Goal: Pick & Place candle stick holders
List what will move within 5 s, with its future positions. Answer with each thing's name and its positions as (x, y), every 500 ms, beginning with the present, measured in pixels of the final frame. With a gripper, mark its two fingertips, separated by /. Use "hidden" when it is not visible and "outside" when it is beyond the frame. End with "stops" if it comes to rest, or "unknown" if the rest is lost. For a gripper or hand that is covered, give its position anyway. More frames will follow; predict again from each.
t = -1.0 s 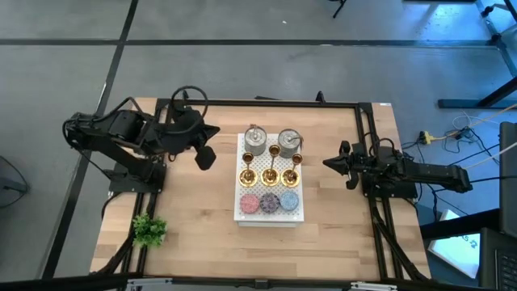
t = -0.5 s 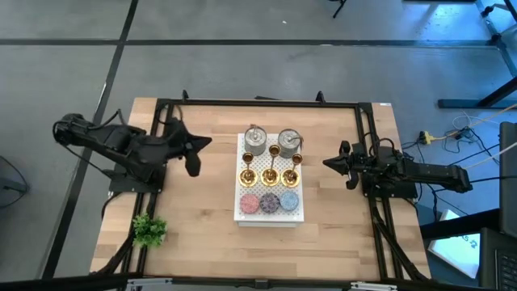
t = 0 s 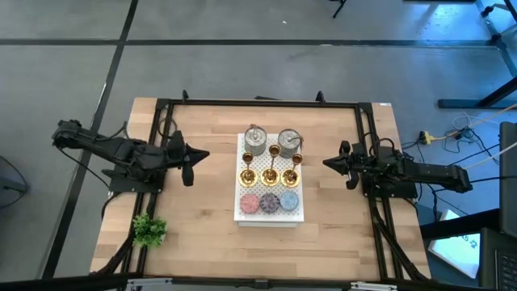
robot's left gripper: (210, 153)/(210, 153) (213, 159)/(213, 159) (203, 164)/(203, 164) (204, 171)/(204, 171) (205, 165)/(205, 165) (206, 158)/(206, 158) stops

